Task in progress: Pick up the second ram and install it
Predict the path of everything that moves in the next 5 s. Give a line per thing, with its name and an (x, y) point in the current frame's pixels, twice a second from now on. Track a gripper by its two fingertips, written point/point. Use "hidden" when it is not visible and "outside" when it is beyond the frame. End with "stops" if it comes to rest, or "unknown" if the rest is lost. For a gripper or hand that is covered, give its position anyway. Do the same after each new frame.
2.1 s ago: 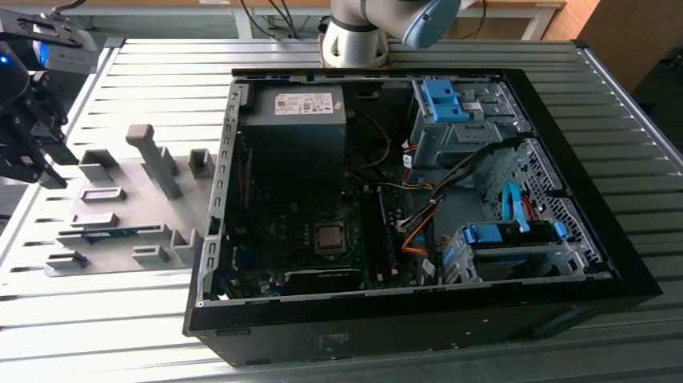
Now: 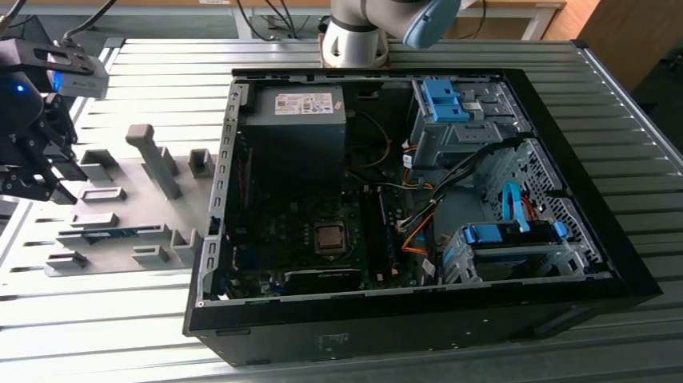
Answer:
gripper: (82, 185)/(72, 207) (85, 189)/(77, 211) (88, 192)/(80, 214) (90, 197)/(83, 213) (94, 200)/(88, 215) (96, 204)/(90, 220) (97, 205)/(91, 220) (97, 205)/(91, 221) (97, 205)/(91, 221) (100, 208)/(94, 223) (102, 213)/(97, 228)

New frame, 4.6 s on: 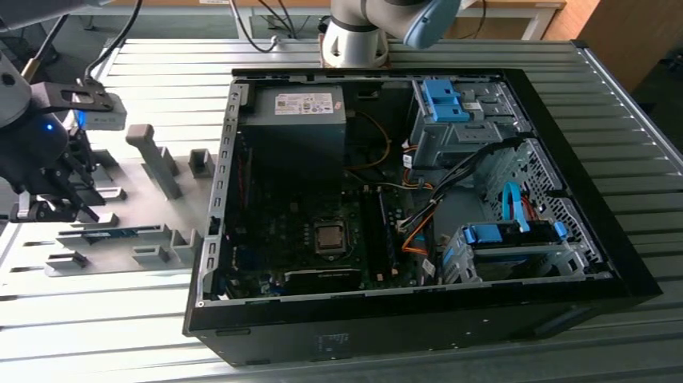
gripper: (100, 209)/(95, 224) (103, 214)/(97, 229) (105, 219)/(99, 234) (105, 219)/(100, 235) (105, 219)/(100, 235) (105, 219)/(100, 235) (107, 222)/(102, 237) (110, 225)/(105, 240) stops

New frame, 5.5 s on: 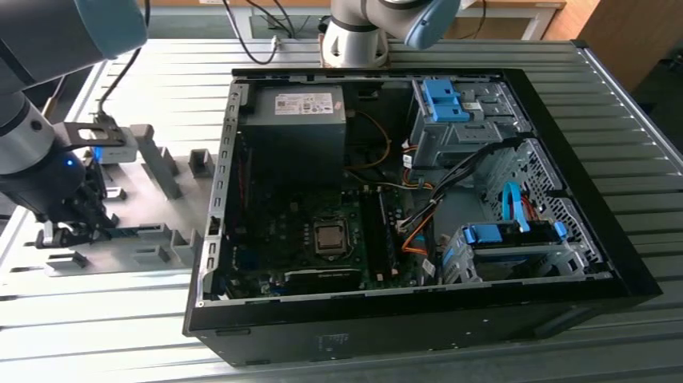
green RAM stick: (112, 233) (112, 233) (112, 234) (112, 234) (112, 234) (112, 234) (110, 232) (107, 230) (104, 227) (100, 224) (97, 222)
gripper: (111, 232)/(109, 242) (112, 233)/(109, 242) (113, 234)/(110, 243) (112, 237)/(111, 240) (112, 237)/(111, 240) (112, 237)/(111, 240) (111, 236)/(110, 239) (108, 233)/(107, 236) (103, 229)/(103, 232) (100, 226)/(99, 229) (97, 224)/(96, 226)

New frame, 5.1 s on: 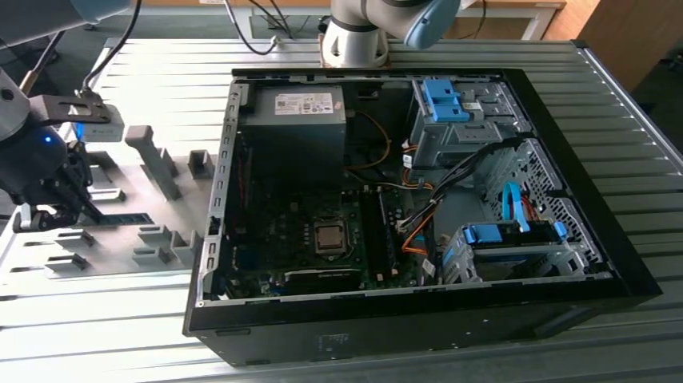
green RAM stick: (96, 221) (96, 221) (95, 220) (94, 218) (91, 215) (89, 213) (87, 211) stops
gripper: (97, 224)/(96, 226) (97, 224)/(96, 226) (97, 223)/(96, 226) (95, 221)/(94, 224) (92, 219)/(91, 222) (90, 216)/(89, 219) (88, 215)/(87, 217) (88, 215)/(87, 217) stops

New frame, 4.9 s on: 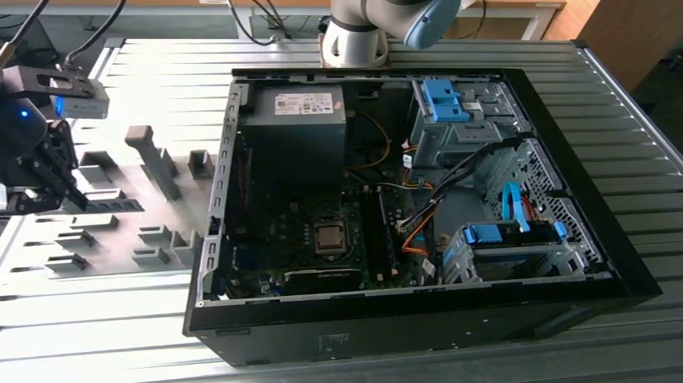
green RAM stick: (84, 207) (83, 204) (80, 202) (79, 200) (77, 198) (76, 196) (75, 195) (74, 194) (72, 192) (70, 190) (67, 187)
gripper: (84, 211)/(83, 214) (81, 209)/(80, 211) (79, 207)/(78, 209) (76, 204)/(75, 207) (74, 202)/(73, 205) (72, 200)/(71, 203) (72, 200)/(71, 203) (70, 199)/(69, 201) (69, 197)/(68, 200) (66, 195)/(65, 198) (64, 193)/(63, 196)

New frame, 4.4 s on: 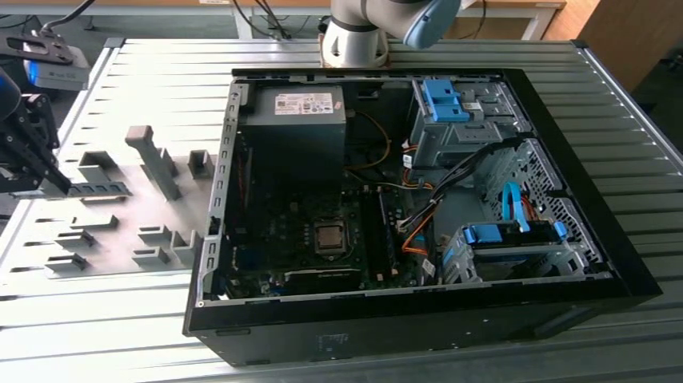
green RAM stick: (70, 190) (68, 188) (66, 186) (63, 183) (59, 179) (55, 175) (51, 171) (46, 166) (42, 162) (37, 157) (32, 152)
gripper: (67, 196)/(66, 198) (65, 194)/(63, 196) (62, 191)/(61, 194) (59, 188)/(58, 191) (55, 185)/(54, 188) (51, 181)/(50, 184) (48, 178)/(46, 181) (44, 174)/(42, 177) (39, 170)/(38, 173) (34, 165)/(33, 168) (29, 161)/(28, 163)

